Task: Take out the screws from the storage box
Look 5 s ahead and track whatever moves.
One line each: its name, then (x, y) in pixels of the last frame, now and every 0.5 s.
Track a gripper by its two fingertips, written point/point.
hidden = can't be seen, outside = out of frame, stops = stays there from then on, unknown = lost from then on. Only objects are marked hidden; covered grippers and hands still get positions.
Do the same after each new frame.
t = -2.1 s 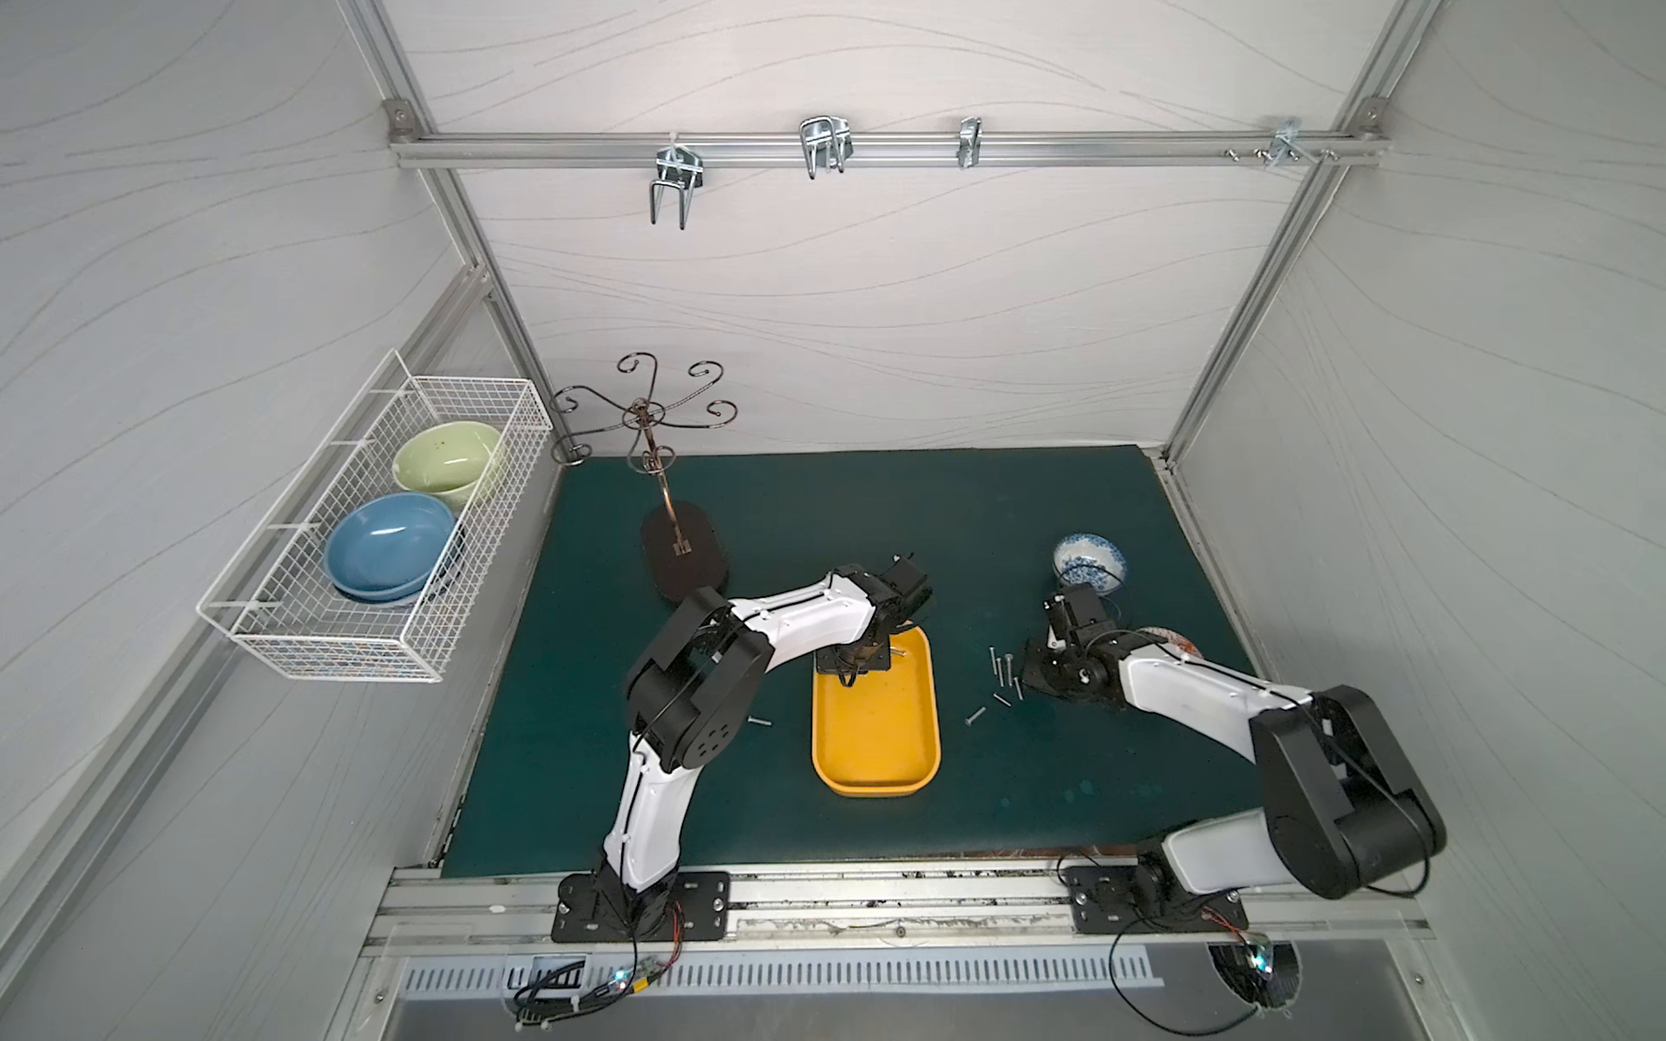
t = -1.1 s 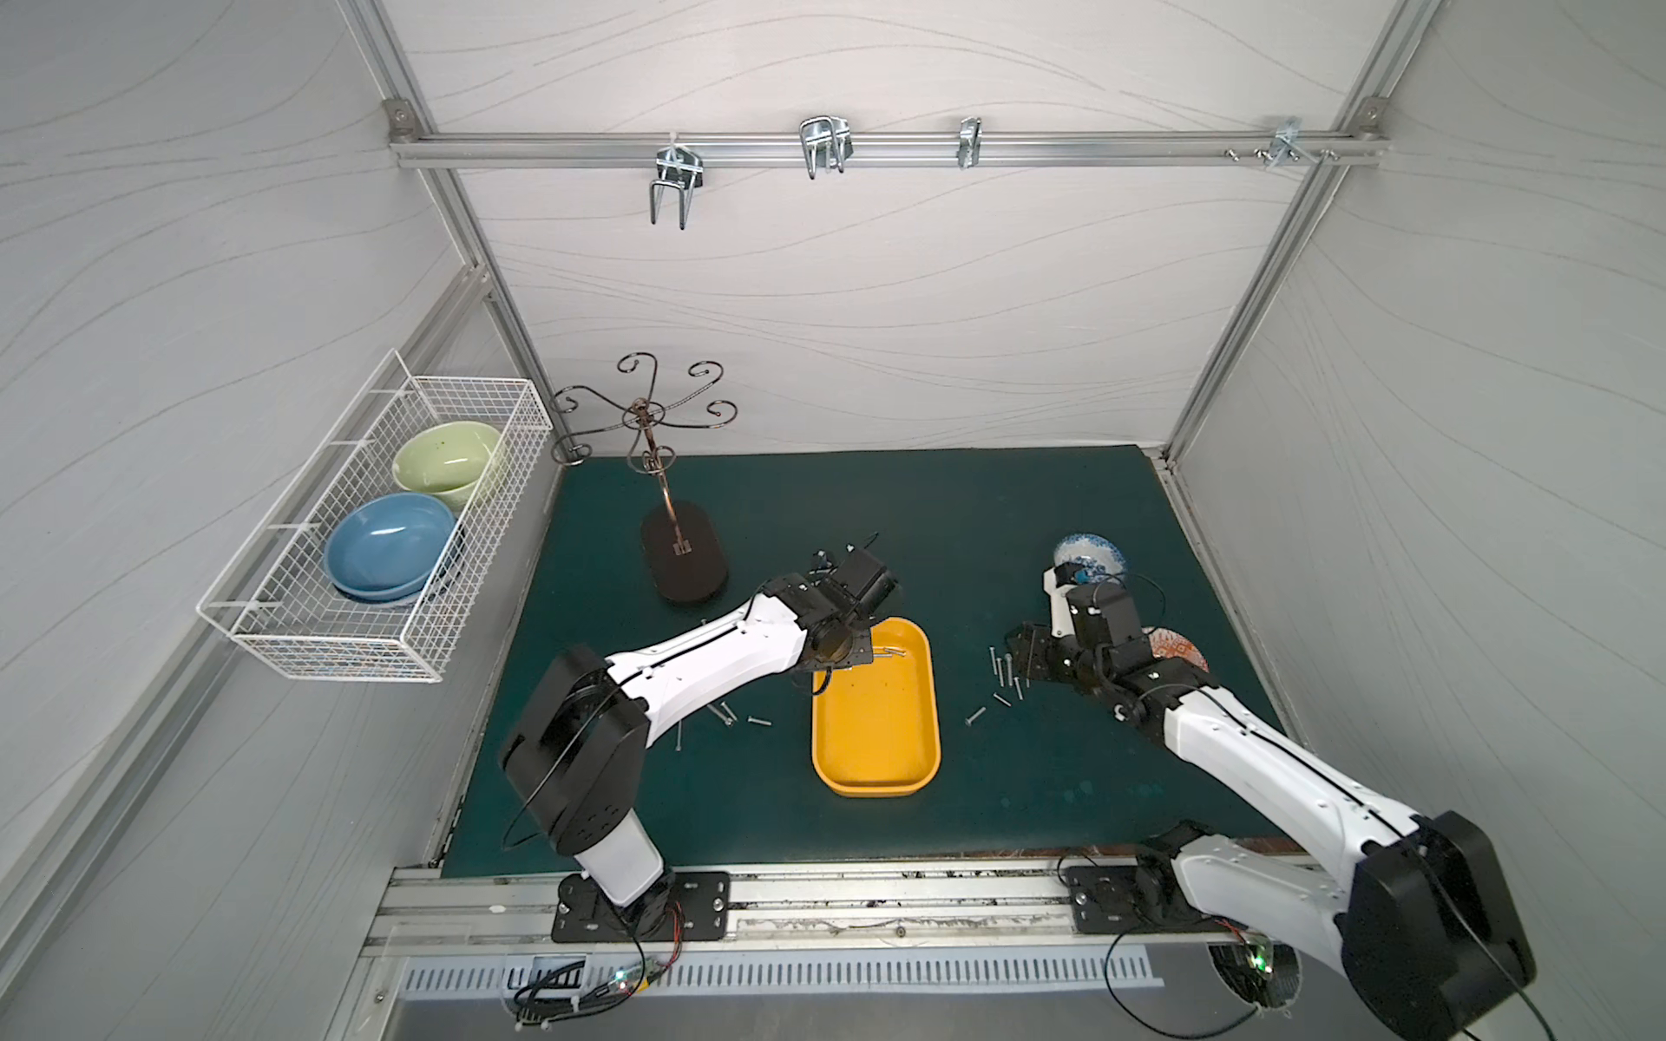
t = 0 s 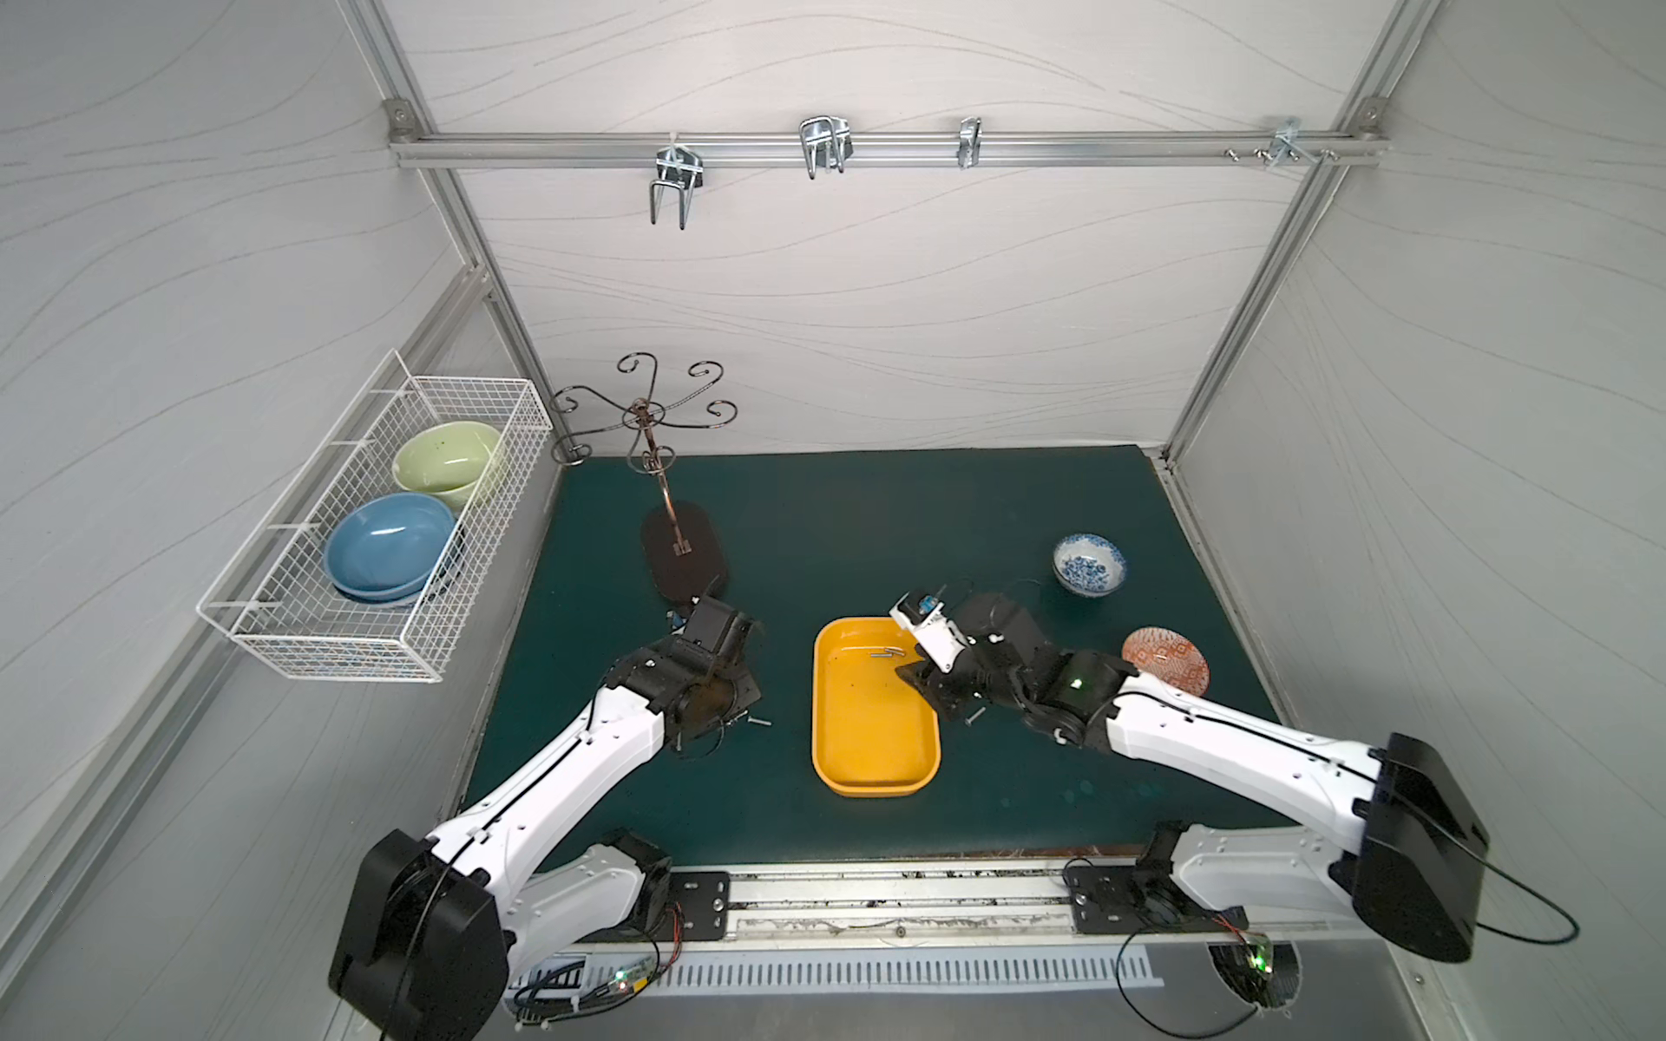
robot's left gripper: (734, 695)/(734, 695) (697, 731)/(697, 731) (697, 733)/(697, 733) (698, 735)/(698, 735) (697, 731)/(697, 731) (692, 725)/(695, 722) (688, 726)/(692, 722) (689, 725)/(691, 722) (681, 729)/(694, 716) (672, 738)/(704, 707) (666, 726)/(712, 685)
robot's right gripper: (897, 674)/(914, 653) (870, 703)/(883, 680) (876, 678)/(886, 664) (869, 671)/(877, 660) (871, 664)/(879, 653) (872, 660)/(878, 651) (871, 659)/(881, 647) (875, 665)/(884, 656) (872, 663)/(873, 662) (873, 665)/(874, 664) (877, 641)/(877, 641)

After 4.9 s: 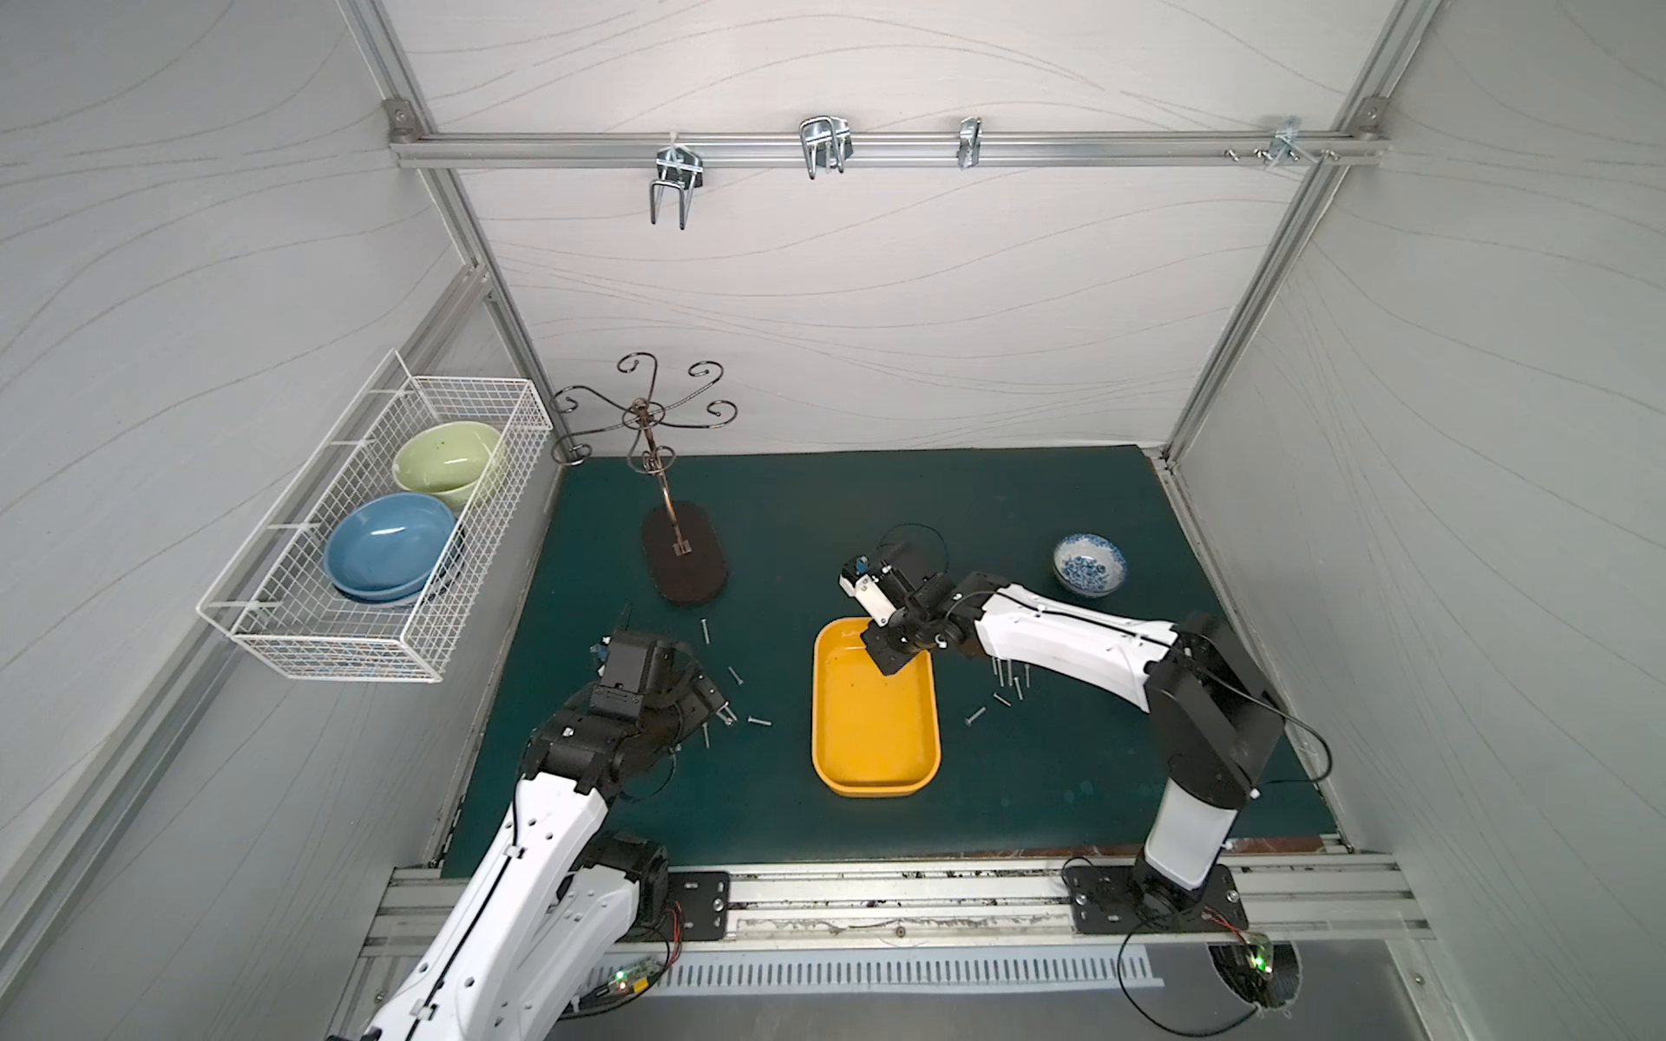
small silver screw: hidden (903, 656) (903, 656) (903, 656) hidden (958, 677) (943, 667) (934, 658) (936, 651) stops
robot's left gripper: (664, 730)/(713, 685) (706, 701)/(751, 676) (780, 682)/(824, 673) (821, 682)/(864, 676) (852, 680)/(893, 668) (875, 676)/(906, 660) (873, 677)/(901, 662) (879, 674)/(909, 657) (876, 671)/(905, 655) (883, 665)/(883, 665) (879, 657)/(880, 656)
robot's right gripper: (871, 643)/(871, 643) (944, 631)/(944, 631) (989, 651)/(989, 651) stops

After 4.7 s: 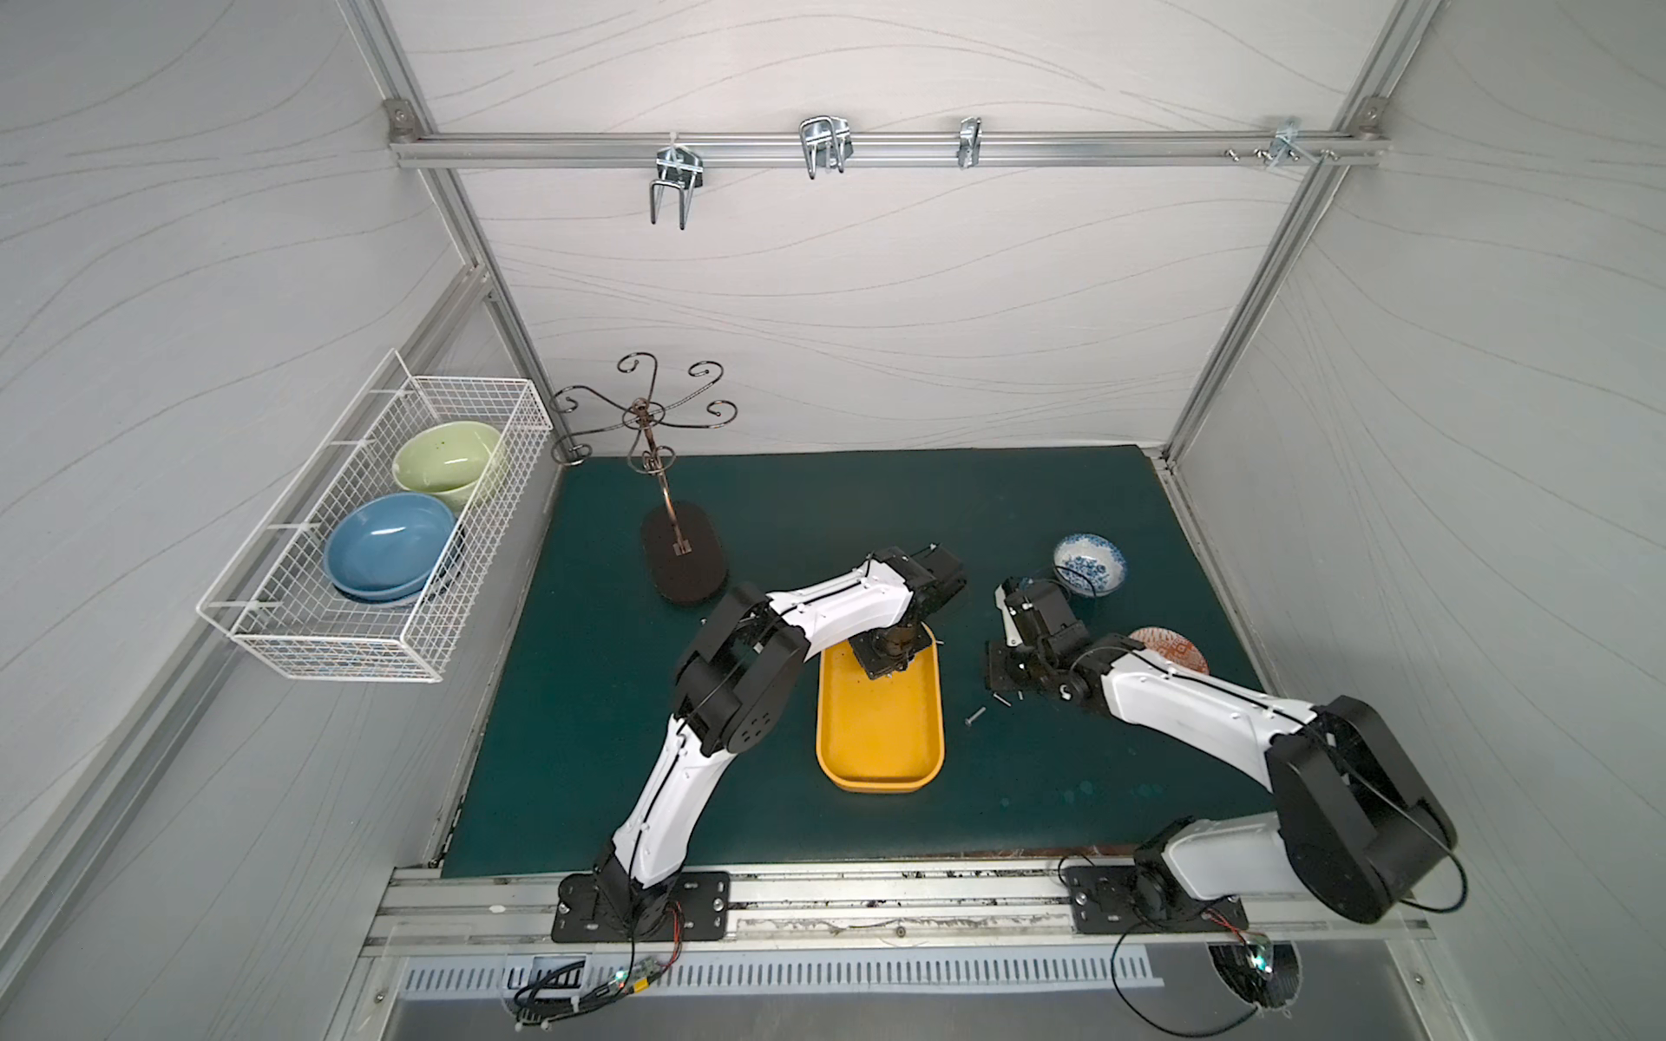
robot's left gripper: (883, 665)/(883, 665) (877, 635)/(877, 635) (797, 642)/(798, 642) (730, 688)/(731, 688) (722, 689)/(722, 688) (727, 692)/(727, 691) (721, 695)/(727, 690) (655, 712)/(688, 681) (623, 695)/(683, 640) (580, 668)/(649, 627) (585, 640)/(645, 604)
robot's right gripper: (990, 661)/(991, 661) (982, 646)/(987, 646) (968, 651)/(974, 649) (957, 660)/(963, 658) (948, 669)/(954, 666) (939, 673)/(948, 668) (926, 678)/(943, 667) (920, 698)/(939, 685) (921, 700)/(942, 676) (985, 548)/(1050, 532) (1060, 588)/(1120, 592)

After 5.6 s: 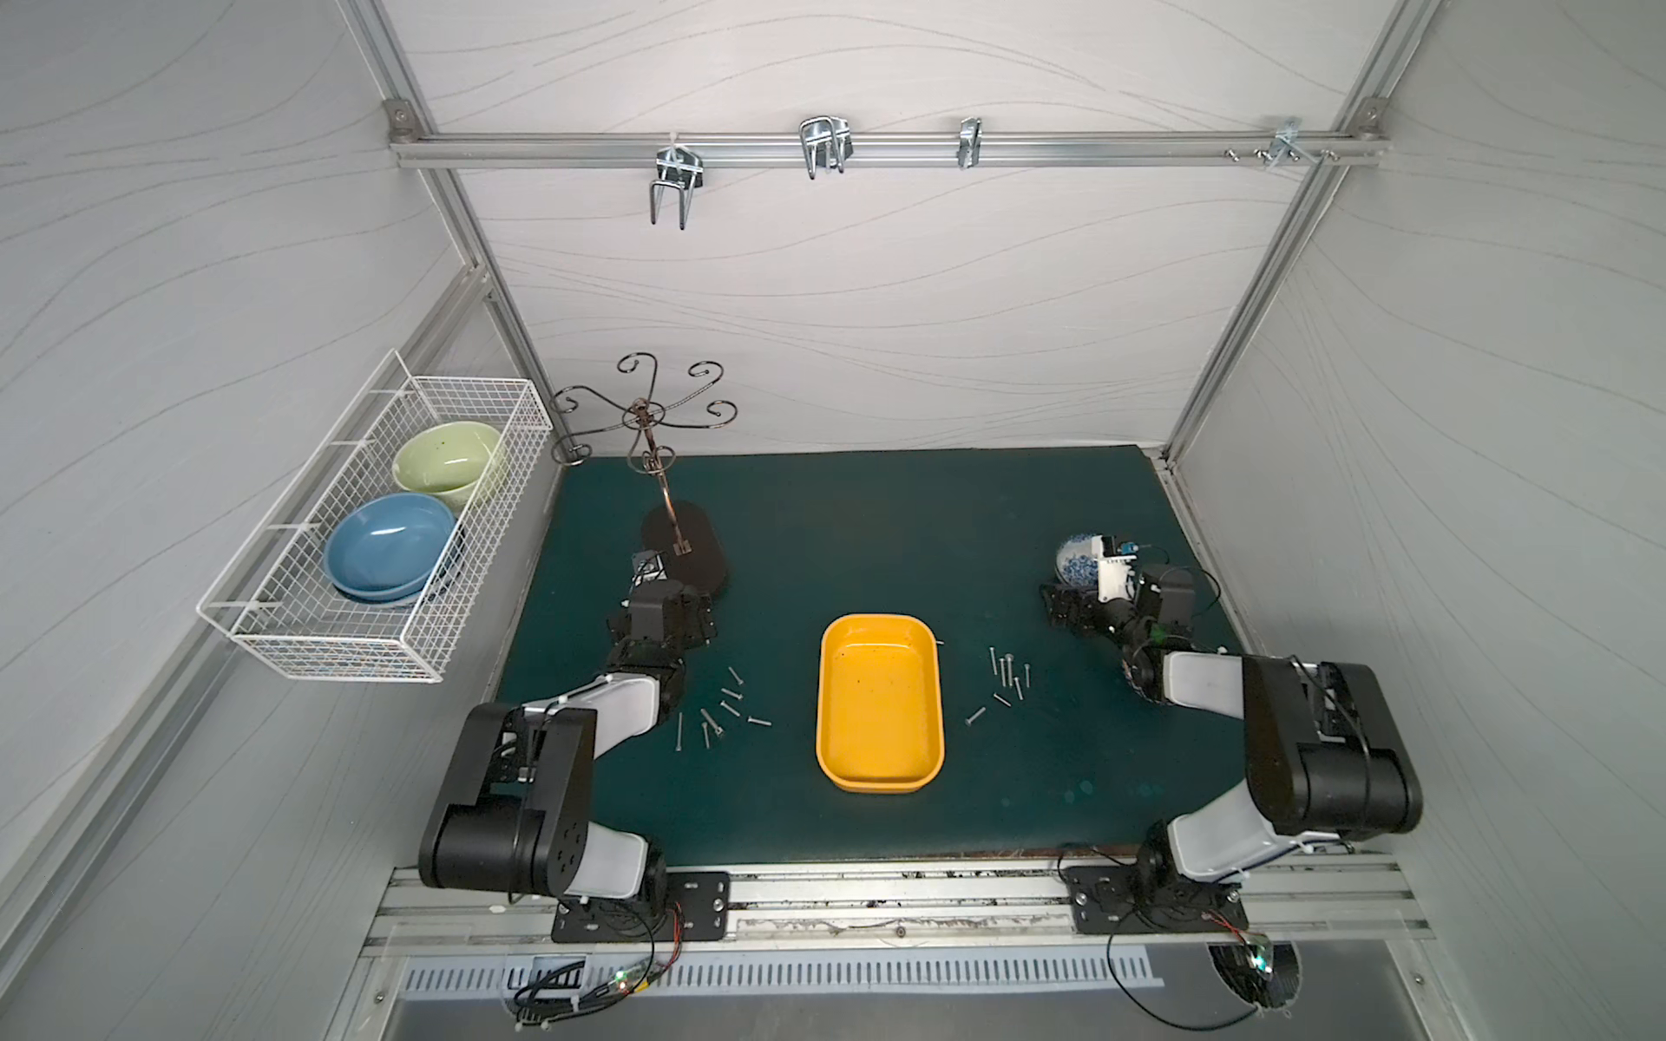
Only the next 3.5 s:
blue and white patterned bowl: (1088, 565) (1088, 565) (1082, 566) (1090, 561) (1113, 552) (1138, 558) (1137, 573) (1171, 578)
robot's right gripper: (1040, 588)/(1090, 583) (1031, 592)/(1083, 583) (1009, 551)/(1027, 551) (1013, 583)/(1040, 588) (1033, 559)/(1079, 559) (1044, 590)/(1101, 586) stops

